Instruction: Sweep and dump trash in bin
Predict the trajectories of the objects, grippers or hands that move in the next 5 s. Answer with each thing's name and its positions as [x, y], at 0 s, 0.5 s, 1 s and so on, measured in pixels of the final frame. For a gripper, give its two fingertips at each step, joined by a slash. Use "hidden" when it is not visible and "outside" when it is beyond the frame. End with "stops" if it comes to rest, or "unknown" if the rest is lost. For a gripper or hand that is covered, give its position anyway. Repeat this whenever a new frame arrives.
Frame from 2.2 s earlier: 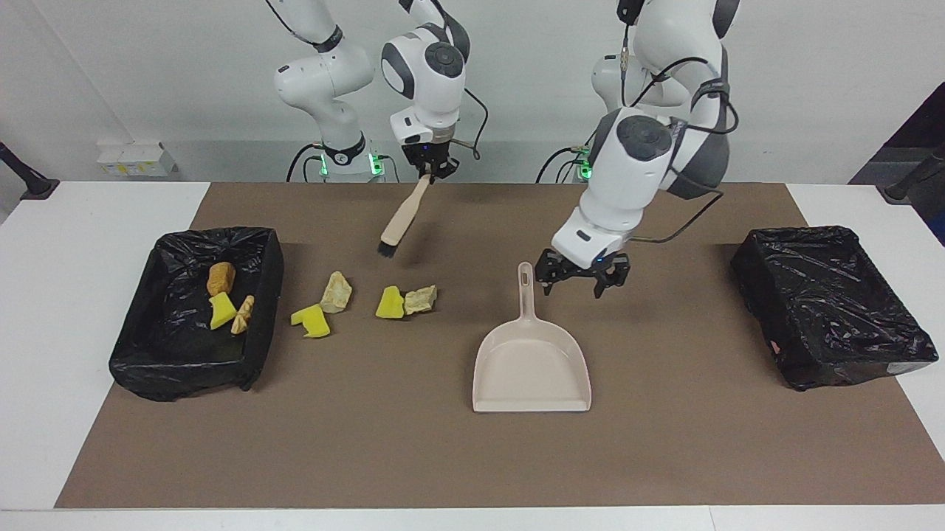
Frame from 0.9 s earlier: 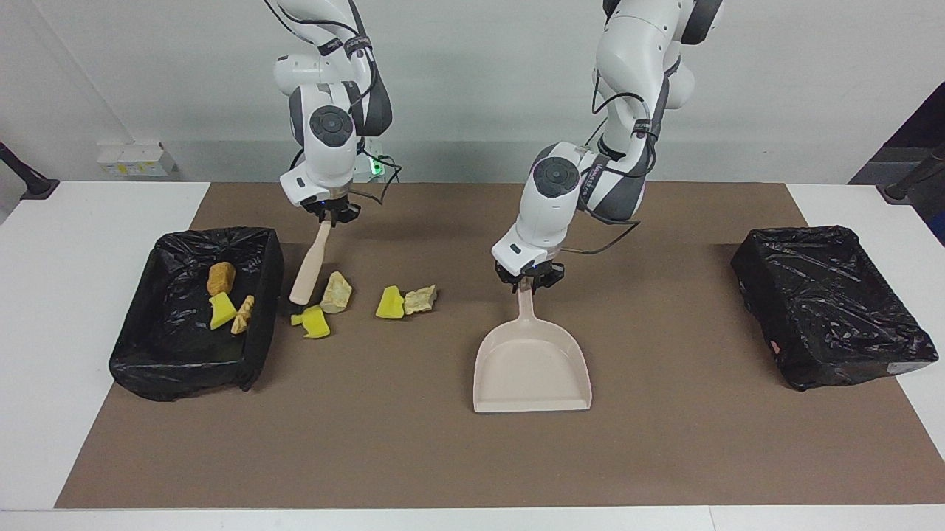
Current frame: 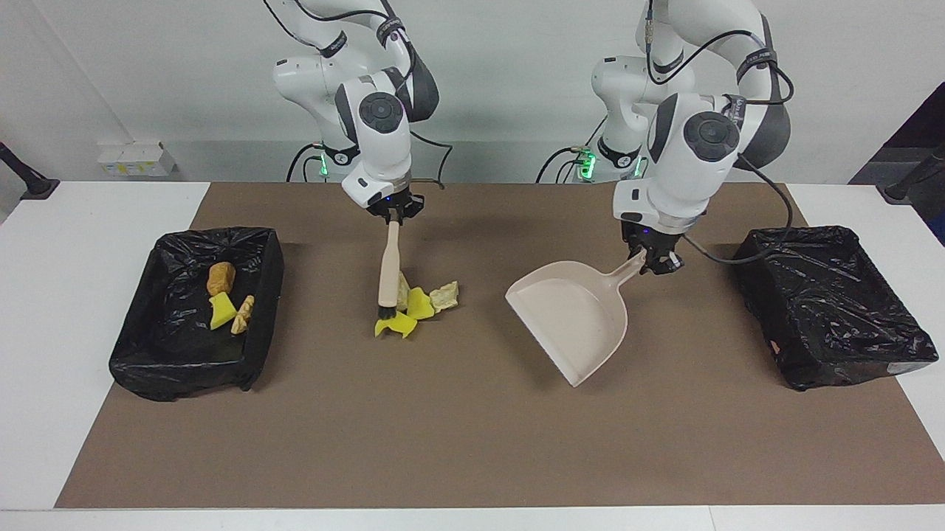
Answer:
beige hand brush: [390, 265] [436, 262] [473, 254] [512, 243] [554, 225] [549, 215] [488, 246] [524, 245] [548, 232] [539, 244] [517, 231]
beige dustpan: [573, 313] [582, 294] [571, 284] [569, 283] [569, 283] [575, 285] [580, 292] stops
notched yellow sponge piece: [396, 324] [441, 324] [478, 315] [514, 305] [550, 294] [554, 297] [562, 305] [572, 299] [590, 306] [592, 309] [598, 315]
yellow sponge piece: [419, 304] [451, 299] [486, 290] [519, 280] [541, 269] [548, 273] [555, 280] [573, 275] [586, 278] [586, 283] [590, 288]
bread piece with striped crust: [399, 292] [426, 289] [458, 284] [492, 279] [512, 283] [512, 284] [511, 289] [545, 285] [566, 283] [558, 288] [557, 293]
pale bread chunk: [444, 296] [466, 285] [493, 274] [512, 266] [512, 264] [512, 264] [514, 268] [535, 264] [572, 252] [563, 264] [562, 269]
robot's left gripper: [652, 261]/[660, 273] [645, 258]/[651, 269] [634, 250]/[640, 261] [631, 250]/[637, 261] [636, 251]/[642, 262] stops
robot's right gripper: [412, 223]/[423, 223] [448, 218]/[458, 217] [480, 211]/[490, 210] [528, 202]/[538, 200] [550, 174]/[561, 172] [497, 197]/[507, 197] [474, 215]/[484, 215] [515, 209]/[525, 208] [540, 190]/[550, 189] [532, 205]/[543, 204] [512, 192]/[523, 192]

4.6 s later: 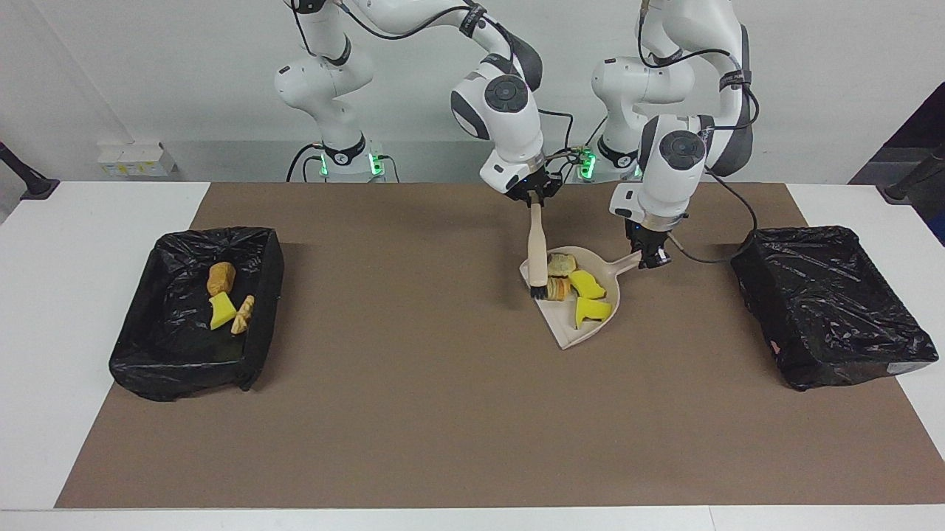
beige hand brush: [537, 246] [514, 229] [509, 208] stops
beige dustpan: [574, 292] [579, 298] [648, 305] [746, 298] [836, 267] [881, 246] [900, 251] [914, 258] [924, 256] [894, 263] [796, 287]
notched yellow sponge piece: [592, 310] [599, 316] [676, 323] [775, 311] [862, 276] [915, 255] [922, 268] [881, 297] [874, 325] [883, 335] [883, 335]
yellow sponge piece: [586, 283] [591, 289] [658, 295] [746, 286] [827, 256] [882, 235] [902, 241] [886, 256] [875, 287] hidden [868, 298]
bread piece with striped crust: [557, 289] [557, 293] [624, 306] [719, 305] [808, 280] [853, 257] [846, 267] [821, 258] [812, 251] hidden [812, 251]
pale bread chunk: [561, 265] [563, 270] [622, 280] [706, 280] [787, 259] [836, 235] [854, 235] [836, 279] [825, 301] stops
robot's left gripper: [635, 257]/[642, 267] [637, 258]/[645, 269] [693, 253]/[705, 263] [769, 233]/[785, 240] [832, 199]/[848, 204] [899, 166]/[917, 170] outside outside outside outside [848, 203]/[870, 210]
robot's right gripper: [531, 206]/[542, 205] [510, 189]/[520, 188] [508, 164]/[517, 165] [508, 177]/[517, 177] [502, 179]/[524, 180] [477, 207]/[513, 211] [399, 233]/[439, 243] [292, 193]/[338, 205] [264, 178]/[312, 190] [252, 180]/[301, 190] [249, 181]/[300, 189]

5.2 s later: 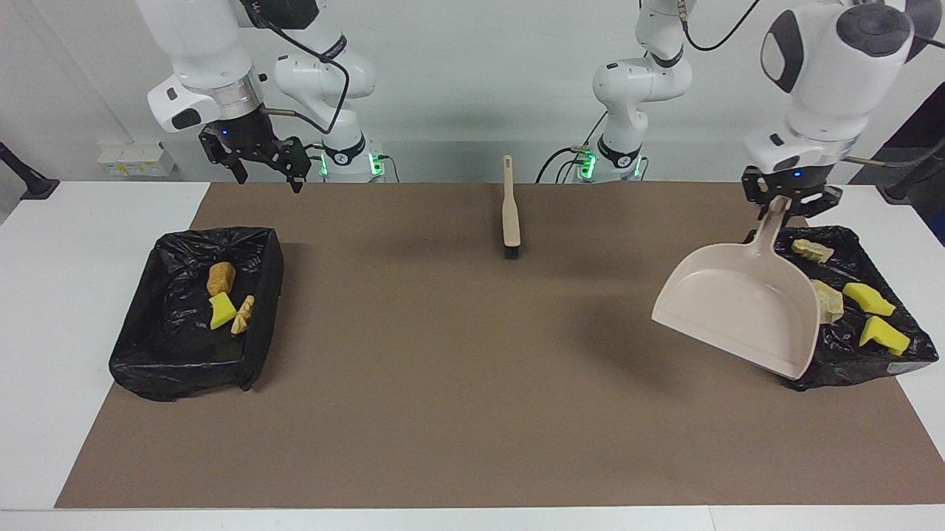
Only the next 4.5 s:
beige dustpan: [741, 299] [615, 303] [530, 322] [509, 337] stops
robot's left gripper: [767, 216]/[787, 222] [616, 215]/[632, 219] [524, 255]/[539, 257] [507, 270]/[520, 272] [503, 268]/[519, 269] [517, 275]/[558, 274] [595, 282]/[637, 279] [672, 257]/[717, 258] [709, 217]/[760, 216] [725, 194]/[779, 193]

